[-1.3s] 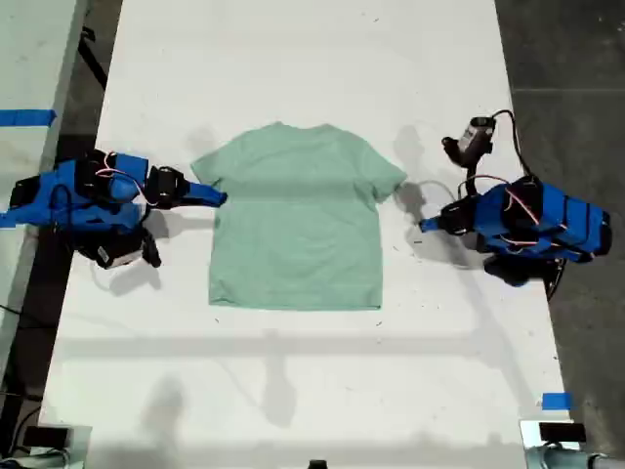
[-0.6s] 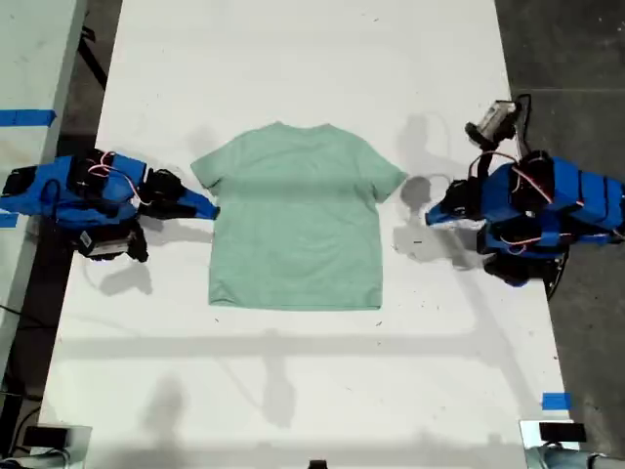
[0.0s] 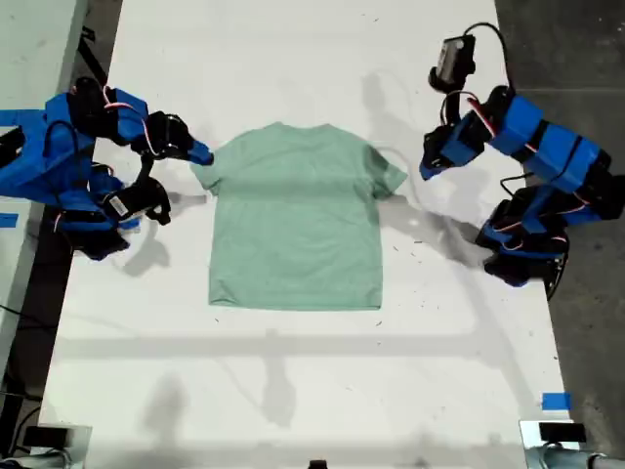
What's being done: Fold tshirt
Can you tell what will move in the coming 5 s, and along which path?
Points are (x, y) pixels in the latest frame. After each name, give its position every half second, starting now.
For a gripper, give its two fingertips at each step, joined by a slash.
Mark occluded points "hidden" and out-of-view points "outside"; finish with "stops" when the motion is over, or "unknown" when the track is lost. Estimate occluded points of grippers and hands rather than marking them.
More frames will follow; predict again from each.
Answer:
robot's left gripper: (207, 159)/(207, 159) (208, 133)/(210, 133) (208, 133)/(210, 132) (208, 134)/(210, 134) (209, 135)/(211, 135) (210, 138)/(212, 137) (212, 139)/(214, 139) (214, 141)/(224, 140) (221, 143)/(240, 141) (212, 151)/(230, 146) (212, 164)/(223, 162)
robot's right gripper: (428, 171)/(428, 171) (422, 146)/(407, 150) (408, 158)/(385, 166) (407, 167)/(389, 173) (402, 161)/(400, 162) (390, 145)/(389, 145) (336, 171)/(335, 172) (330, 153)/(305, 159) (363, 150)/(346, 156) (368, 163)/(353, 169) (379, 168)/(365, 175)

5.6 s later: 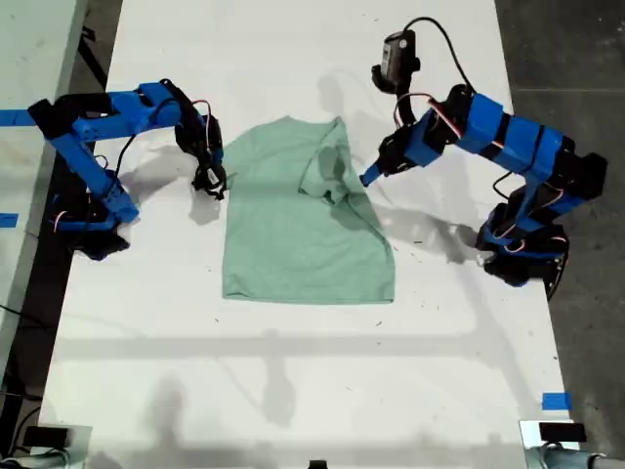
green t-shirt: (302, 214) (301, 212) (306, 218) (308, 220) (308, 221) (308, 221) (308, 221) (319, 223) (325, 224) (315, 223) (310, 222)
robot's left gripper: (215, 162)/(216, 161) (220, 129)/(220, 129) (296, 141)/(297, 141) (305, 163)/(326, 163) (268, 186)/(283, 186) (262, 227)/(273, 229) (261, 234)/(273, 235) stops
robot's right gripper: (384, 169)/(370, 175) (389, 169)/(376, 175) (391, 173)/(378, 178) (400, 179)/(387, 183) (408, 219)/(391, 226) (414, 248)/(398, 255) (407, 255)/(392, 261) (402, 256)/(401, 256) (406, 244)/(406, 244) (351, 259)/(350, 260) (352, 259)/(328, 270)

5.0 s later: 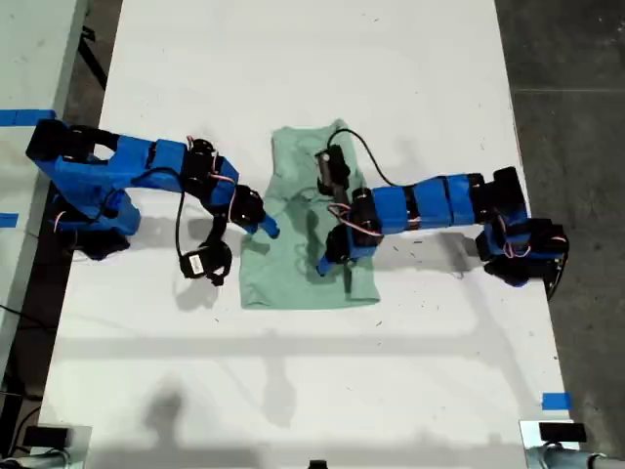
green t-shirt: (310, 222) (309, 222) (309, 222) (306, 222) (293, 226) (287, 226) stops
robot's left gripper: (257, 231)/(270, 233) (243, 230)/(253, 232) (246, 248)/(271, 251) (233, 249)/(255, 251) (235, 250)/(236, 250) (233, 236)/(233, 236) (271, 256)/(285, 260) (249, 235)/(271, 240) (215, 248)/(232, 252) (215, 279)/(230, 282) (215, 285)/(230, 290)
robot's right gripper: (352, 259)/(328, 270) (355, 250)/(334, 259) (356, 251)/(337, 259) (353, 251)/(334, 259) (354, 256)/(336, 264) (354, 256)/(336, 264) (354, 257)/(337, 264) (356, 258)/(339, 266) (349, 266)/(327, 275) (329, 283)/(306, 293) (323, 295)/(303, 304)

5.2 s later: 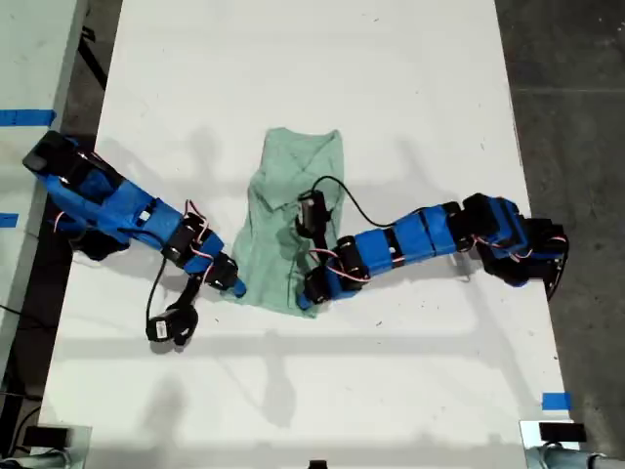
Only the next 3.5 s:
green t-shirt: (286, 226) (294, 224) (302, 222) (308, 220) stops
robot's left gripper: (227, 293)/(235, 297) (253, 312)/(254, 313) (268, 308)/(270, 309) (287, 212)/(288, 212) (257, 136)/(284, 133) (213, 126)/(227, 120) (221, 223)/(221, 223) (206, 183)/(206, 182)
robot's right gripper: (318, 300)/(306, 306) (335, 315)/(334, 316) (339, 293)/(338, 294) (348, 213)/(346, 214) (384, 146)/(346, 149) (458, 145)/(438, 142) (429, 223)/(429, 223) (424, 230)/(423, 230)

